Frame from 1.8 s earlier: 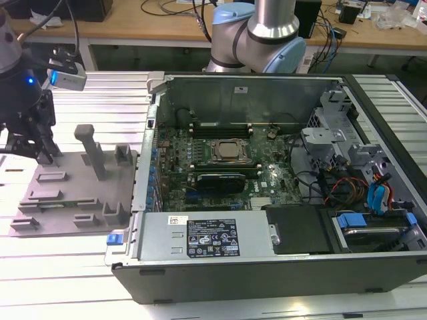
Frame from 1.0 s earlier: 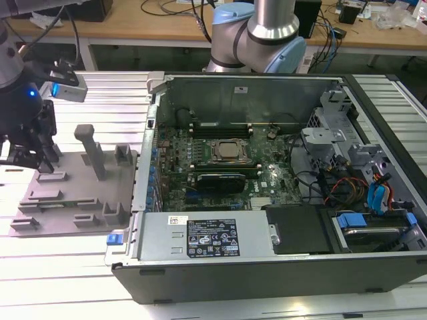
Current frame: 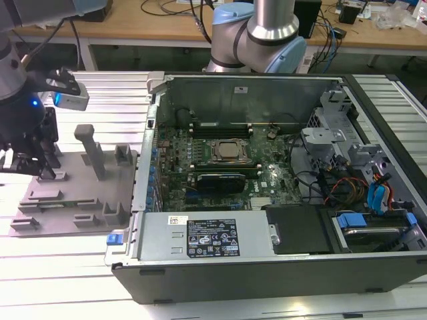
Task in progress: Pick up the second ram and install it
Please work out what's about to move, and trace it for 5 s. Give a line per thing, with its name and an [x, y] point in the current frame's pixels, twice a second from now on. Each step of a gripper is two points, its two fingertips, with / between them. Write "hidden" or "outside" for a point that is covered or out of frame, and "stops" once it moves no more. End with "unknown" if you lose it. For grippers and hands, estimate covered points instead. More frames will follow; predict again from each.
gripper: [50, 171]/[46, 179] [51, 173]/[47, 181] [52, 174]/[48, 183] [53, 176]/[49, 184] [54, 178]/[50, 186] [55, 179]/[51, 188] [56, 181]/[52, 189] [57, 183]/[53, 191] [58, 187]/[54, 195] [55, 199]/[51, 207] [55, 203]/[52, 212]

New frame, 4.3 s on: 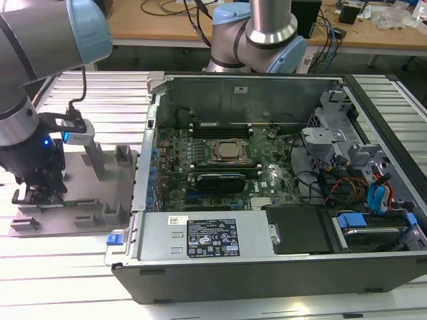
green RAM stick: [58, 203] [58, 203] [58, 203] [58, 203] [58, 203] [58, 203] [58, 203] [56, 201] [55, 200] [53, 198] [52, 197]
gripper: [56, 194]/[53, 203] [54, 202]/[51, 210] [55, 204]/[52, 211] [53, 207]/[53, 208] [53, 207]/[53, 208] [53, 207]/[53, 208] [53, 207]/[53, 207] [52, 205]/[52, 206] [50, 202]/[50, 203] [49, 200]/[49, 201] [48, 199]/[48, 199]

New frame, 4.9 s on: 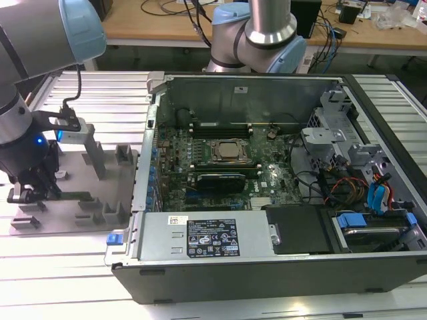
green RAM stick: [52, 197] [50, 194] [48, 191] [46, 187] [43, 183] [40, 179] [38, 176] [36, 173] [33, 169] [30, 165] [27, 162]
gripper: [48, 199]/[48, 199] [46, 195]/[46, 196] [45, 193]/[45, 193] [42, 189]/[42, 190] [40, 184]/[40, 185] [38, 179]/[38, 180] [37, 177]/[37, 178] [35, 174]/[35, 174] [32, 169]/[32, 169] [30, 166]/[30, 166] [28, 162]/[27, 162]

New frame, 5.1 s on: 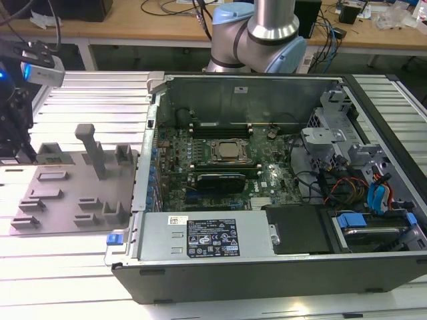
green RAM stick: [26, 160] [22, 154] [17, 147] [11, 137] [5, 127] [3, 119] [16, 119] [29, 119] [41, 119] [52, 119] [65, 119]
gripper: [27, 161]/[27, 161] [22, 153]/[22, 153] [18, 145]/[17, 146] [11, 135]/[11, 135] [4, 122]/[4, 123] [1, 117]/[0, 117] [5, 117]/[5, 117] [22, 117]/[22, 117] [42, 117]/[42, 117] [55, 117]/[54, 118] [68, 117]/[68, 118]

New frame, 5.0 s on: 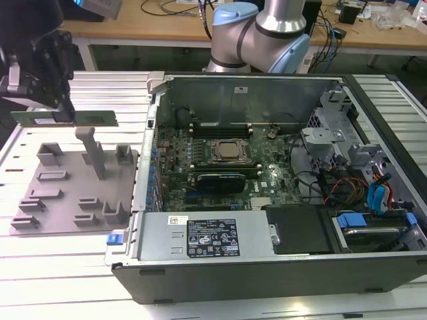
green RAM stick: [65, 119] [79, 119] [92, 119] [102, 119] [113, 119] [124, 119] [143, 118] [163, 118] [175, 118] [187, 117] [196, 117]
gripper: [68, 117]/[68, 118] [82, 117]/[81, 118] [96, 117]/[96, 118] [106, 117]/[106, 118] [118, 117]/[118, 118] [125, 117]/[125, 118] [144, 117]/[144, 118] [165, 117]/[165, 117] [176, 116]/[176, 117] [190, 116]/[190, 116] [198, 116]/[198, 116]

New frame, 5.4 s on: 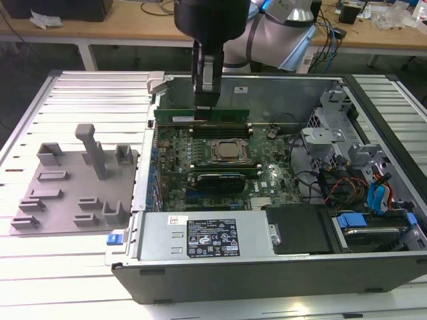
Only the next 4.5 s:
green RAM stick: [202, 117] [207, 117] [215, 117] [225, 117] [234, 116] [237, 115] [238, 115] [236, 120] [235, 125] [234, 129]
gripper: [203, 116]/[203, 116] [208, 116]/[208, 116] [214, 116]/[214, 116] [224, 116]/[224, 116] [233, 116]/[233, 116] [238, 111]/[238, 111] [237, 115]/[237, 115] [235, 121]/[236, 122] [234, 126]/[234, 126] [233, 130]/[233, 131]

